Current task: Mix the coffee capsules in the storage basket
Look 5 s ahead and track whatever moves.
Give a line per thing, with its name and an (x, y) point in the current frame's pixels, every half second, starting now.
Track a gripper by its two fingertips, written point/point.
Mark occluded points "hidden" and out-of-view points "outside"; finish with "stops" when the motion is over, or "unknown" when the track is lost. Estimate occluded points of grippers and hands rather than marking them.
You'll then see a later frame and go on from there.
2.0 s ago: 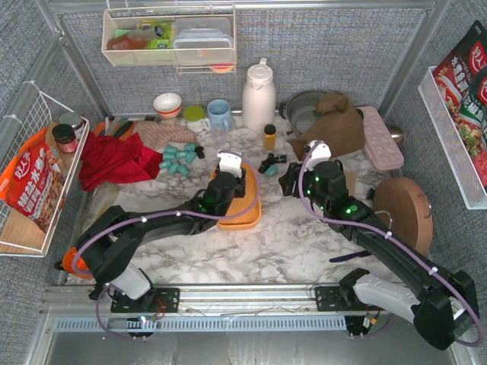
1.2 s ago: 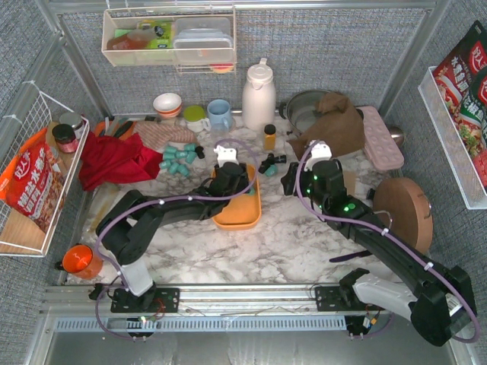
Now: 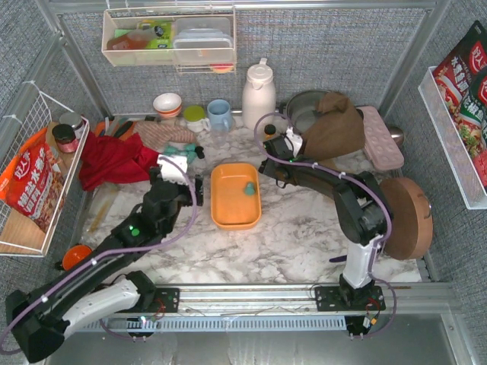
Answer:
robot's left gripper: (172, 176)/(201, 180) (159, 172)/(189, 176) (161, 172)/(191, 176) (161, 172)/(191, 176) (162, 172)/(192, 177) (166, 173)/(196, 177) (191, 167)/(219, 172) (229, 169)/(250, 176) (258, 183)/(273, 191) (265, 187)/(278, 195) (267, 189)/(277, 194)
robot's right gripper: (270, 170)/(277, 173) (266, 170)/(276, 173) (265, 169)/(275, 173) (270, 170)/(277, 173) (275, 169)/(282, 171) (272, 176)/(279, 174) (271, 191)/(276, 185) (268, 195)/(272, 189) (266, 198)/(270, 191) stops

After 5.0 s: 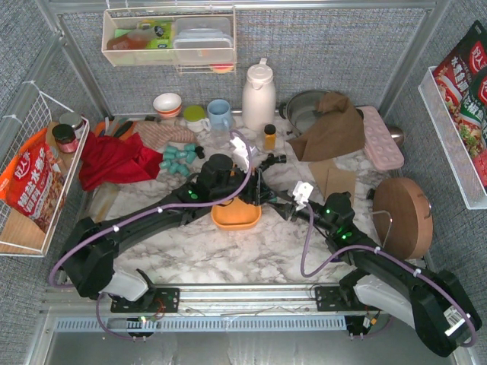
teal coffee capsule: (270, 195) hidden hidden hidden hidden hidden hidden (239, 182) stops
robot's left gripper: (267, 189)/(277, 194) (268, 191)/(277, 196) (267, 189)/(275, 193) (248, 174)/(257, 177) (231, 180)/(241, 180) (229, 178)/(239, 178) (230, 176)/(245, 175) (218, 163)/(240, 161) (185, 167)/(213, 165) (162, 173)/(192, 174) (155, 172)/(185, 171)
robot's right gripper: (266, 200)/(270, 193) (266, 200)/(270, 193) (264, 203)/(274, 186) (267, 200)/(285, 177) (293, 177)/(319, 171) (303, 174)/(329, 175) (302, 176)/(328, 177) (299, 176)/(325, 177) (290, 172)/(308, 176) (266, 163)/(280, 169) (260, 162)/(275, 168)

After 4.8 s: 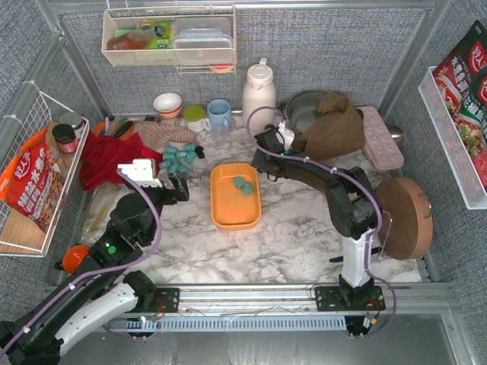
black coffee capsule: hidden (263, 167) (263, 167) hidden hidden hidden hidden (275, 188) hidden hidden hidden
robot's left gripper: (155, 172)/(185, 171) (154, 171)/(184, 171) (154, 171)/(184, 171) (154, 171)/(184, 170) (154, 171)/(184, 170) (157, 172)/(187, 171) (177, 169)/(206, 170) (228, 167)/(252, 174) (257, 181)/(276, 190) (268, 186)/(279, 192) (261, 179)/(271, 183)
robot's right gripper: (258, 162)/(273, 169) (259, 161)/(274, 168) (260, 165)/(273, 170) (268, 170)/(277, 173) (273, 171)/(279, 173) (272, 166)/(279, 166) (273, 182)/(279, 179) (270, 193)/(275, 188) (268, 195)/(273, 189) (268, 196)/(272, 190) (265, 200)/(276, 185)

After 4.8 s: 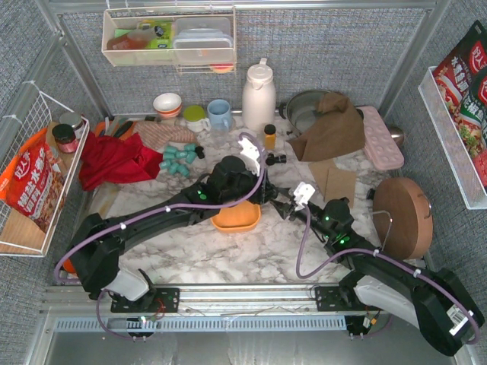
robot's left gripper: (270, 186)/(277, 190) (231, 172)/(242, 172) (218, 176)/(228, 175) (221, 174)/(232, 173) (220, 171)/(236, 169) (189, 159)/(209, 157) (176, 169)/(198, 170) stops
robot's right gripper: (267, 197)/(274, 188) (268, 194)/(283, 180) (274, 190)/(290, 178) (274, 190)/(290, 178) (274, 187)/(292, 176) (279, 169)/(290, 168) (276, 156)/(287, 160) (281, 159)/(290, 168) (280, 154)/(289, 163) (279, 149)/(289, 160) (286, 154)/(294, 162)

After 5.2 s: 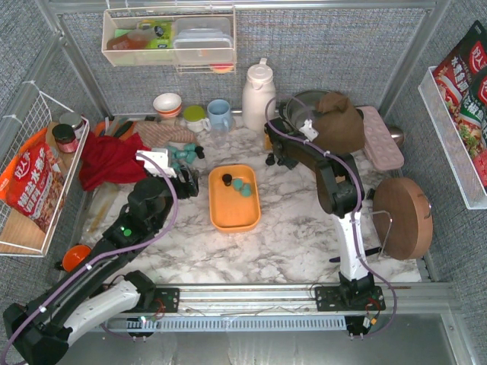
robot's left gripper: (175, 169)/(198, 170) (175, 169)/(198, 170) (176, 169)/(199, 170) (200, 173)/(220, 178) (257, 187)/(271, 200) (271, 176)/(285, 189) (270, 168)/(284, 179) (274, 172)/(281, 177) (273, 175)/(279, 179) (261, 179)/(267, 184) (230, 188)/(237, 190)
robot's right gripper: (286, 156)/(294, 164) (286, 158)/(294, 165) (287, 160)/(295, 165) (281, 157)/(289, 160) (281, 162)/(289, 163) (282, 164)/(289, 165) (275, 167)/(283, 168) (272, 167)/(280, 167) (267, 169)/(279, 169) (271, 165)/(292, 166) (293, 172)/(319, 176)

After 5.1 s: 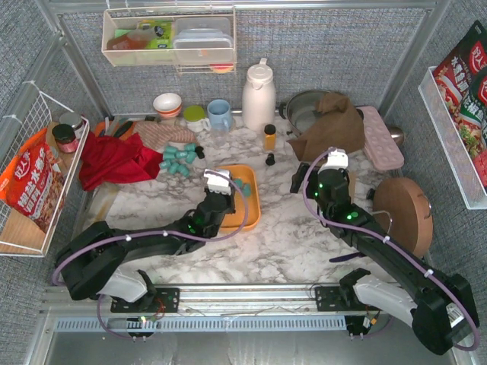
robot's left gripper: (227, 187)/(234, 188) (235, 165)/(242, 166) (242, 170)/(251, 170) (237, 169)/(249, 169) (209, 163)/(227, 165) (186, 175)/(213, 182) (181, 171)/(209, 176) (180, 171)/(208, 176) (179, 170)/(207, 176) (181, 172)/(209, 177) (210, 188)/(231, 207)
robot's right gripper: (294, 175)/(320, 178) (289, 173)/(315, 176) (288, 175)/(313, 177) (285, 176)/(310, 178) (280, 175)/(303, 176) (264, 159)/(284, 160) (261, 155)/(276, 156) (266, 156)/(277, 158) (267, 159)/(276, 160) (269, 160)/(278, 160) (275, 185)/(284, 181)

